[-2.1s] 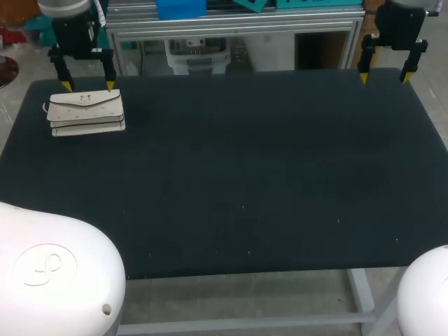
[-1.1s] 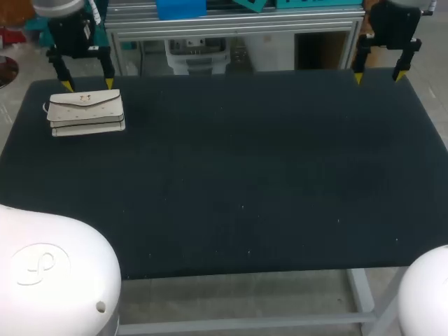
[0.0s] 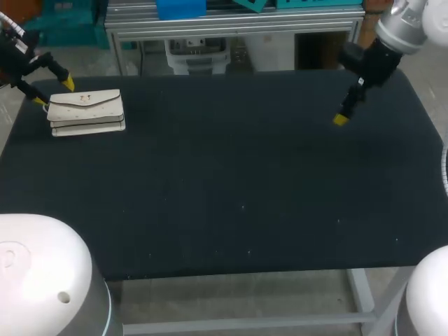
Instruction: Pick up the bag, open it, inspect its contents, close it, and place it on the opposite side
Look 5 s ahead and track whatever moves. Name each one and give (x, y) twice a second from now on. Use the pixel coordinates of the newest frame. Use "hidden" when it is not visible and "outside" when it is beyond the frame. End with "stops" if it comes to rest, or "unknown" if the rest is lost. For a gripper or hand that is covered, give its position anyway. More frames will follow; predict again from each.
white handbag: (86, 113) (86, 113) (93, 116) (99, 119) (108, 121) (120, 124) (142, 133) (173, 142) (195, 147) (214, 150) (219, 155)
robot's left gripper: (56, 92) (43, 94) (44, 101) (54, 108) (79, 111) (86, 114) (107, 126) (138, 135) (164, 143) (178, 145) (174, 146)
robot's right gripper: (344, 111) (324, 117) (315, 121) (307, 127) (305, 129) (305, 130) (292, 137) (288, 147) (287, 146) stops

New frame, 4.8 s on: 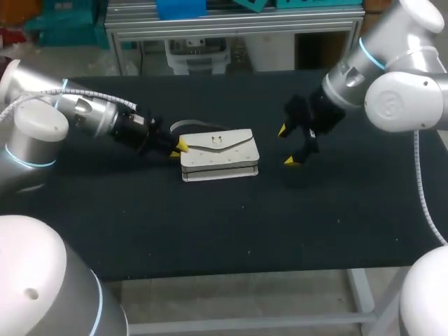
robot's left gripper: (181, 149) (155, 133) (142, 112) (141, 111) (154, 111) (160, 121) (172, 123) (176, 129) (178, 133) (183, 135) (188, 142)
robot's right gripper: (287, 146) (282, 138) (270, 141) (267, 143) (251, 149) (245, 154) (246, 156) (244, 154) (242, 155) (243, 159) (243, 160)

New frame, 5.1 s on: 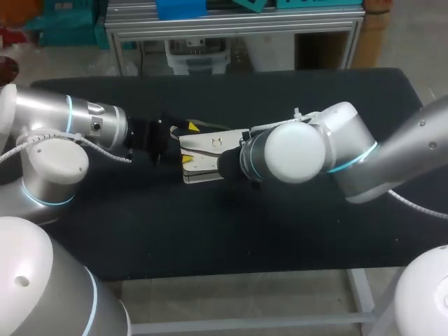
white handbag: (218, 155) (218, 155) (218, 153) (218, 151) (218, 152) (218, 151) (218, 150) (218, 151) (218, 148) (217, 142) (217, 137)
robot's left gripper: (191, 142) (201, 145) (204, 142) (200, 119) (200, 128) (208, 129) (211, 124) (208, 125) (207, 123) (206, 116) (207, 106)
robot's right gripper: (243, 160) (243, 160) (243, 160) (243, 161) (243, 161) (243, 161) (243, 161) (243, 161) (243, 161) (239, 159) (242, 146)

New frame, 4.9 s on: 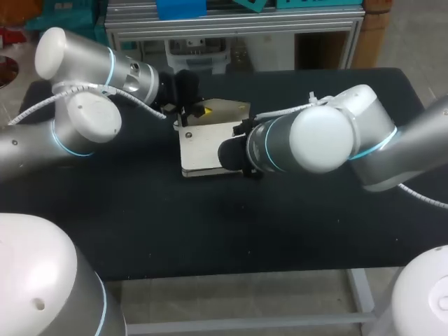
white handbag: (217, 138) (217, 135) (219, 133) (220, 129) (219, 126) (219, 128) (219, 128) (218, 127) (218, 129) stops
robot's left gripper: (207, 108) (205, 102) (209, 97) (208, 96) (207, 90) (208, 93) (207, 93) (206, 93) stops
robot's right gripper: (241, 149) (247, 138) (246, 123) (239, 113) (234, 126) (235, 122) (237, 121) (236, 130) stops

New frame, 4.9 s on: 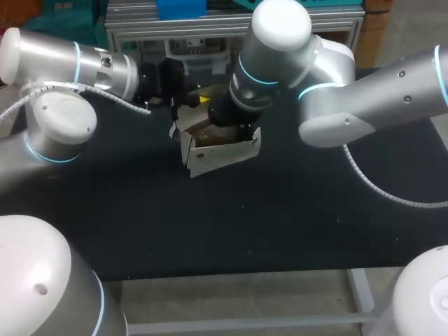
white handbag: (218, 130) (218, 130) (218, 130) (218, 136) (219, 142) (219, 146) (219, 150) (220, 153) (221, 155) (221, 156) (221, 161)
robot's left gripper: (204, 95) (203, 96) (202, 96) (204, 95) (208, 105) (209, 107) (211, 123) (212, 130) (212, 131) (213, 130) (213, 139)
robot's right gripper: (234, 127) (234, 127) (233, 126) (230, 120) (236, 130) (242, 145) (240, 160) (243, 170) (246, 168) stops

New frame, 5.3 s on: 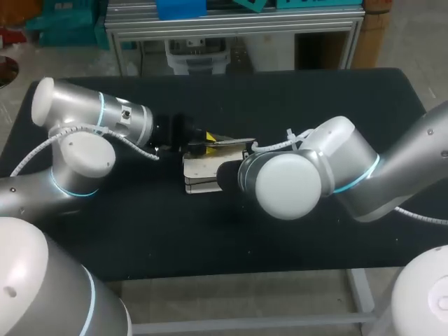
robot's left gripper: (210, 145) (206, 136) (208, 137) (208, 155) (204, 157) (206, 160) (196, 156) (208, 154) (206, 149) (204, 152) (209, 150)

